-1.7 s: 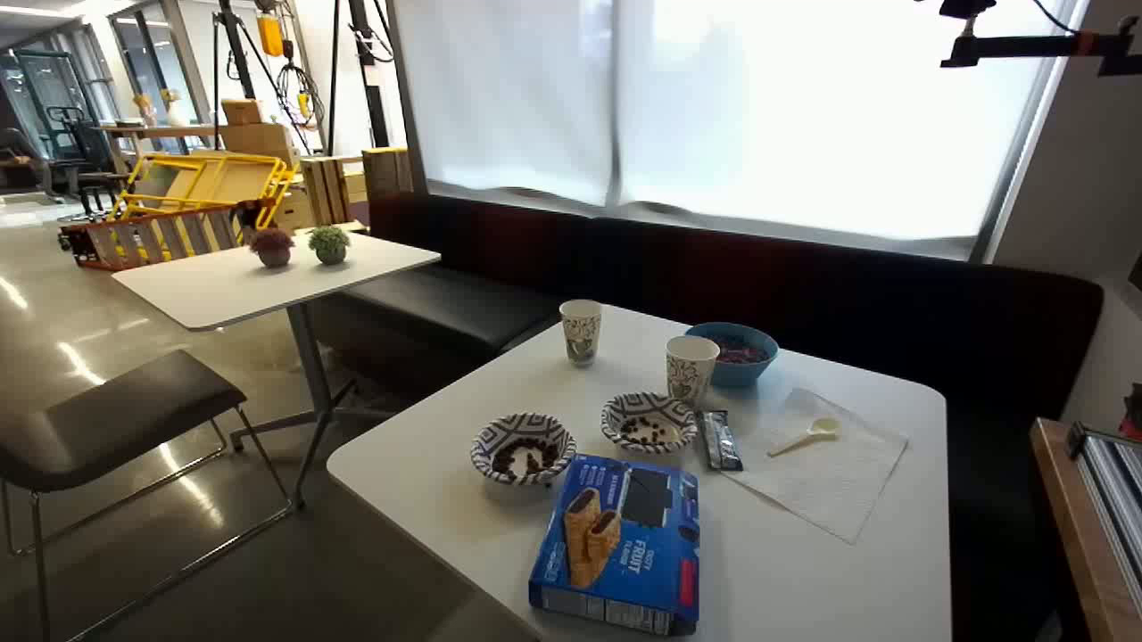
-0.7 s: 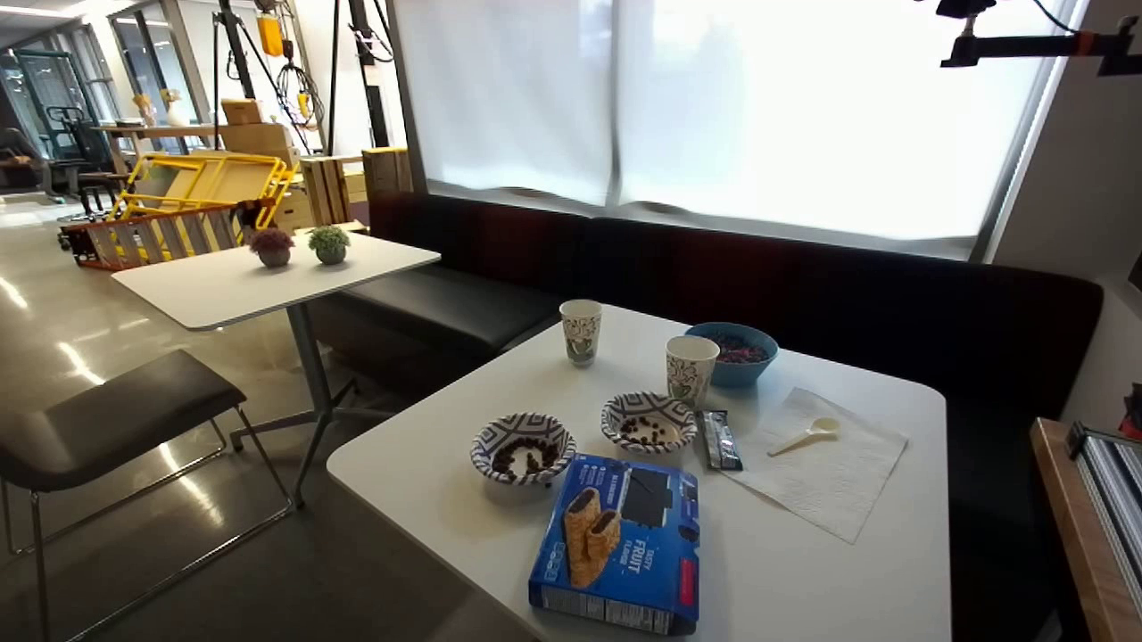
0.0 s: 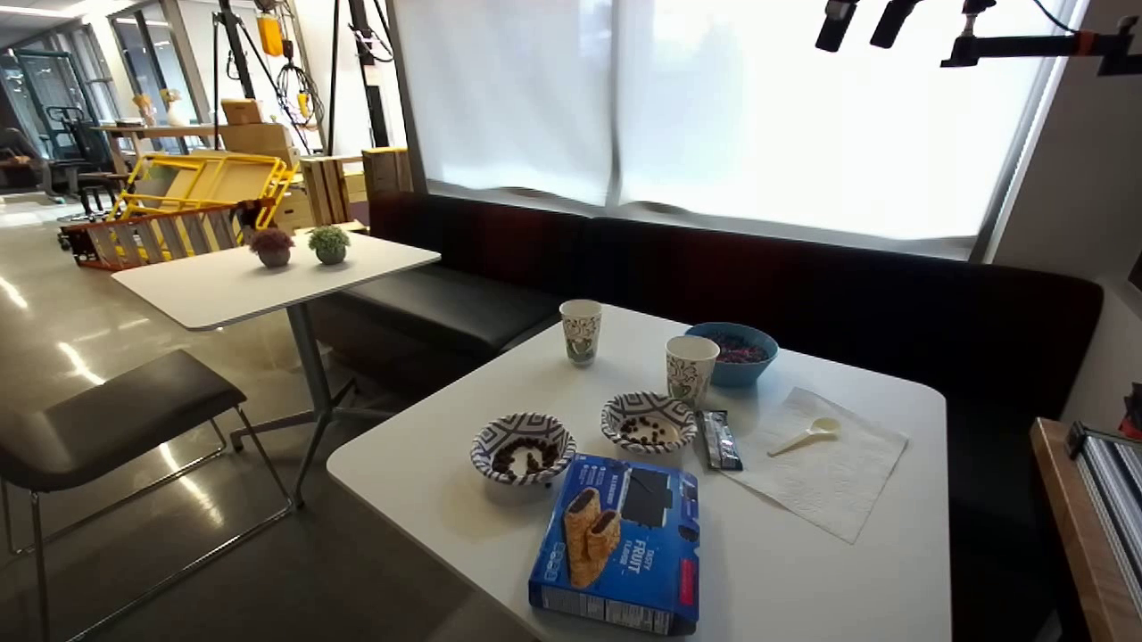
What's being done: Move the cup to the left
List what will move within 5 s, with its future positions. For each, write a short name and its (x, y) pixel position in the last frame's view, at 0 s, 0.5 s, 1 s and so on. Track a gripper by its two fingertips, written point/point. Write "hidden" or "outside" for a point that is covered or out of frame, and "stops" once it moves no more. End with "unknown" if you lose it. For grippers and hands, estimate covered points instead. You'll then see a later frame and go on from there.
gripper: (877, 46)/(828, 50) (799, 110)/(748, 107) (756, 174)/(707, 177) (740, 234)/(692, 241) (730, 274)/(684, 283) (729, 275)/(683, 283) (712, 286)/(665, 293) (701, 308)/(656, 316) (693, 331)/(651, 341) (678, 353)/(657, 359) (670, 362)/(666, 364)

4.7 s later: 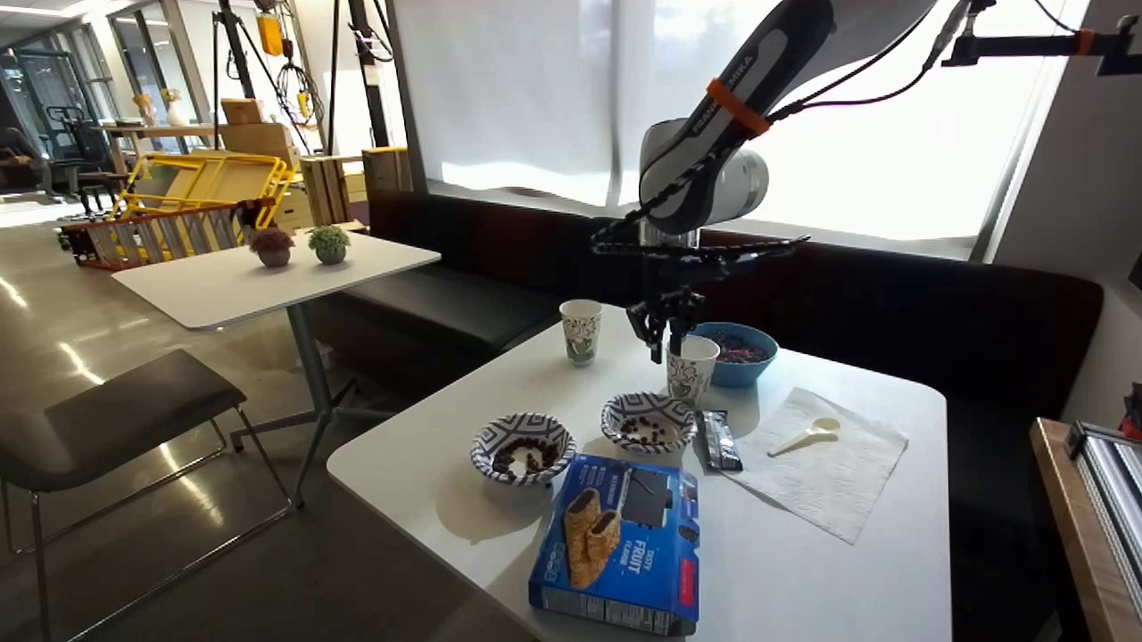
patterned white paper cup: (691, 369) (676, 356) (660, 342) (629, 336) (596, 330) (585, 327) (579, 327) (558, 333) (546, 343) (534, 355) (534, 357)
gripper: (676, 359)/(657, 364) (668, 356)/(666, 357) (648, 336)/(647, 336) (621, 322)/(620, 323) (588, 322)/(587, 323) (576, 323)/(575, 324) (571, 322)/(570, 323) (551, 330)/(551, 331) (541, 339)/(541, 340) (531, 352)/(530, 355) (524, 329)/(519, 350)

